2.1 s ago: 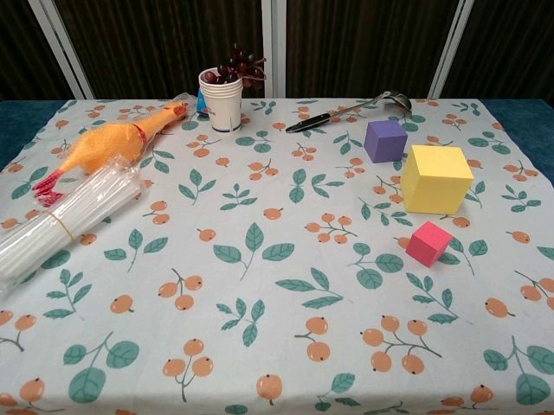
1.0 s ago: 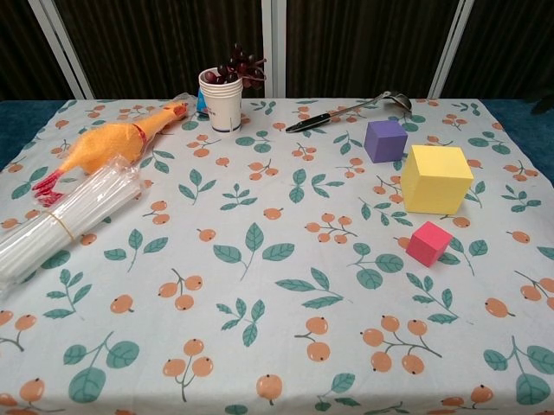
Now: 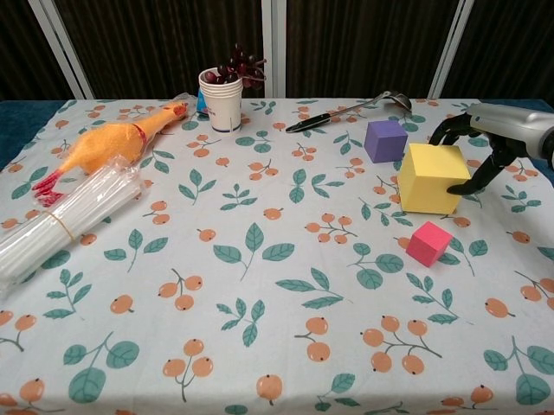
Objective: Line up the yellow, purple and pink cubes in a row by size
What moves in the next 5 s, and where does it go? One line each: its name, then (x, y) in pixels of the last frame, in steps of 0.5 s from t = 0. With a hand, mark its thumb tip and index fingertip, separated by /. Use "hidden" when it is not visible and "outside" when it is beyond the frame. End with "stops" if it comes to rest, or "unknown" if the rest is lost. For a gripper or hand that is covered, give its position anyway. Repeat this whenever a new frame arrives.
large yellow cube: (434, 178) (372, 163) (303, 169) (299, 179) stops
medium purple cube: (385, 141) (385, 141) (385, 141) (385, 141) (385, 141) (385, 141) (386, 140) (384, 144) (379, 160) (356, 177) (347, 177)
robot hand: (448, 190)/(430, 147) (389, 175)/(368, 129) (314, 181)/(299, 137) (319, 185)/(299, 116) (410, 132)/(389, 89) (409, 145)/(386, 106) (394, 151)/(377, 121) (394, 152)/(381, 124) (391, 169)/(376, 138) (366, 186)/(354, 156) (355, 186)/(345, 156)

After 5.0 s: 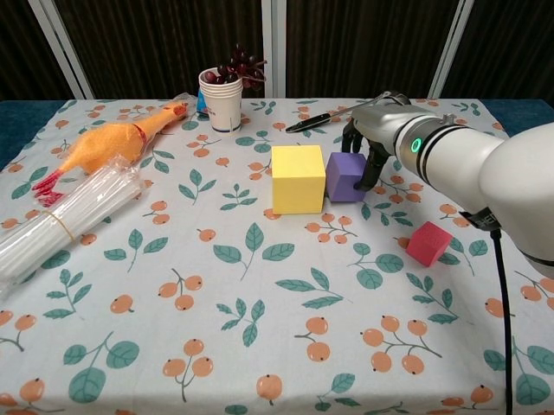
medium purple cube: (347, 177) (346, 182) (348, 182) (348, 182) (348, 182) (345, 182) (339, 183) stops
robot hand: (355, 186)/(345, 156) (354, 191)/(344, 159) (352, 193)/(339, 155) (385, 169)/(370, 122) (390, 170)/(375, 124) (369, 179)/(353, 136) (360, 181)/(340, 138) (359, 181)/(344, 135) (415, 186)/(379, 140) (448, 235)/(399, 192) (449, 256)/(409, 223)

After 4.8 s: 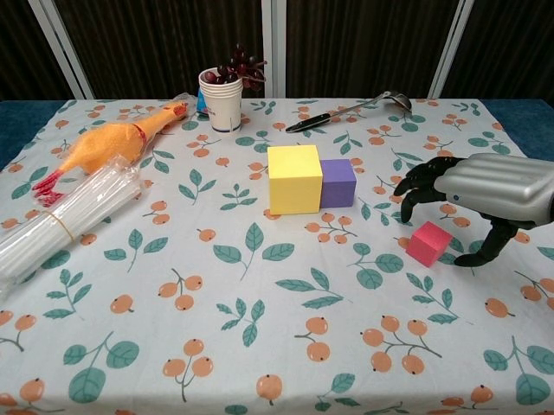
small pink cube: (428, 244) (428, 240) (428, 186) (383, 176) (370, 177) (367, 182) (365, 184) (364, 185) (364, 185) (361, 186) (354, 186)
robot hand: (455, 262)/(404, 221) (441, 247)/(416, 226) (437, 194)/(422, 170) (388, 183)/(381, 161) (373, 184)/(368, 162) (370, 189)/(365, 165) (371, 191)/(364, 167) (403, 182)/(393, 154) (403, 180)/(393, 146) (374, 182)/(361, 150) (384, 173)/(374, 140)

